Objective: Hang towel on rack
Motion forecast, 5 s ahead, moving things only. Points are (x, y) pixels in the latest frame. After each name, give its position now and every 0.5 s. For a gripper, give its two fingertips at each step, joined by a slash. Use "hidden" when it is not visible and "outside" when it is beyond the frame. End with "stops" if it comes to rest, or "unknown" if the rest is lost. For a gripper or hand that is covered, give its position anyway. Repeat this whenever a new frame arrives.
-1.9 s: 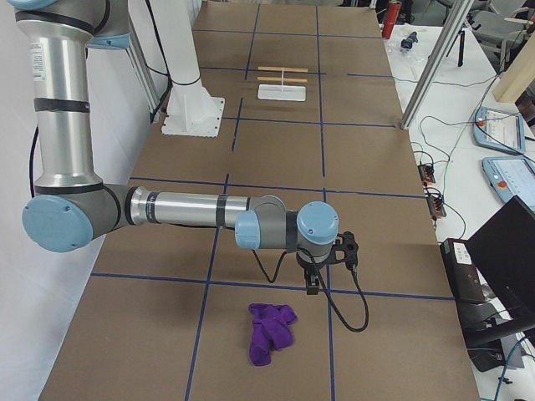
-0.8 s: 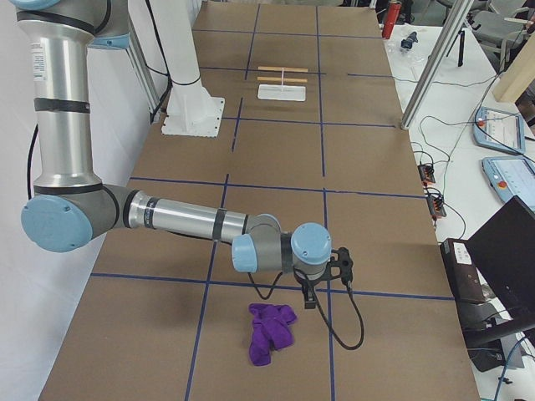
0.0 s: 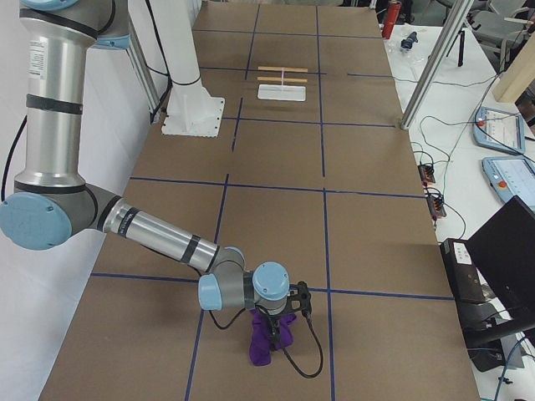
purple towel: (270, 330) (274, 330) (277, 331) (281, 331) (320, 282) (357, 233) (351, 189) (344, 144) (335, 117) (324, 100) (316, 92)
robot's left gripper: outside outside outside outside outside outside outside/(320, 4) (330, 16)/(327, 19) (335, 39)/(329, 42) (323, 50)/(321, 49) (308, 60)/(310, 55)
robot's right gripper: (270, 303)/(274, 333) (258, 315)/(261, 345) (259, 319)/(261, 345) (271, 322)/(272, 325) (305, 285)/(305, 288) (345, 225)/(345, 228) (348, 168)/(349, 171) (335, 134)/(336, 136) (321, 111)/(322, 113) (311, 96)/(312, 98) (306, 88)/(307, 90)

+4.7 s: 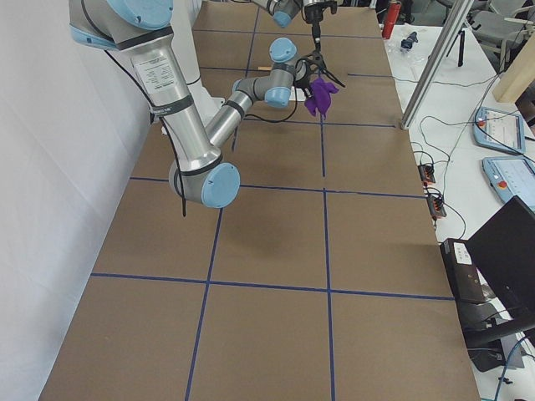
purple towel: (320, 95) (314, 90) (309, 86) (305, 83) (304, 82) (302, 81) (301, 80) (300, 87) (298, 96) (294, 86) (289, 69)
robot's left gripper: (318, 52)/(318, 50) (306, 61)/(307, 56) (305, 62)/(306, 56) (306, 63)/(307, 57) (304, 67)/(304, 62) (301, 70)/(301, 68) (301, 70)/(301, 69) (300, 69)/(300, 69) (300, 69)/(300, 69) (298, 64)/(298, 64) (291, 46)/(291, 46)
robot's right gripper: (309, 93)/(310, 95) (304, 87)/(305, 89) (298, 83)/(299, 85) (294, 79)/(295, 81) (293, 78)/(294, 80) (292, 78)/(293, 80) (292, 78)/(293, 80) (288, 74)/(292, 81) (281, 69)/(290, 86) (275, 83)/(284, 101) (283, 121)/(292, 140)

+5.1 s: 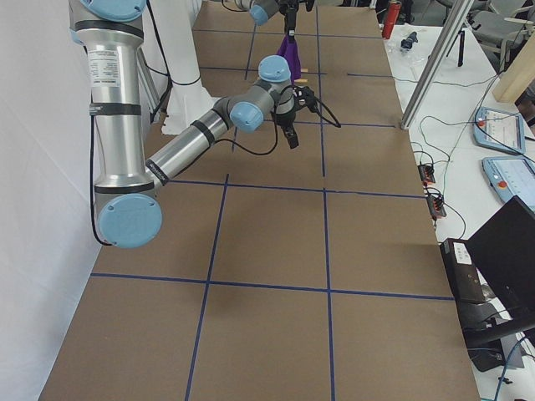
purple towel: (288, 67) (282, 73) (276, 79) (276, 76) (275, 74) (276, 72) (278, 73) (281, 73) (281, 77) (281, 82) (281, 82)
robot's left gripper: (291, 44)/(291, 44) (291, 45)/(291, 45) (283, 54)/(283, 54) (279, 51)/(279, 51) (281, 45)/(281, 46) (287, 39)/(287, 39) (289, 41)/(289, 42) (290, 44)/(290, 44) (291, 46)/(291, 47) (297, 34)/(295, 47) (313, 10)/(309, 24)
robot's right gripper: (284, 127)/(293, 146) (289, 165)/(299, 184) (293, 191)/(303, 212) (295, 228)/(305, 253) (294, 233)/(303, 259) (296, 233)/(305, 260) (298, 231)/(306, 259) (298, 229)/(307, 257) (298, 230)/(306, 257) (296, 232)/(304, 259) (293, 235)/(300, 263)

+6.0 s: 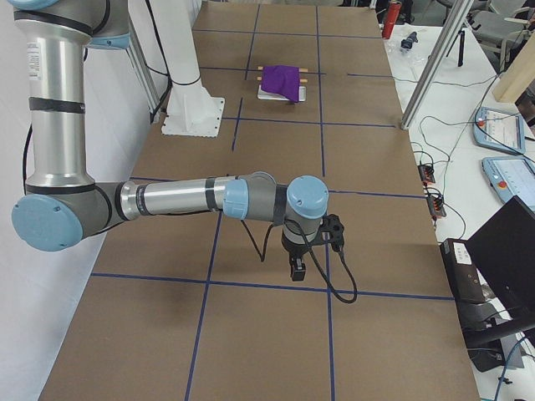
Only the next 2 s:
robot's right gripper: (290, 245)/(294, 274) (292, 252)/(295, 283) (294, 258)/(296, 288) stops

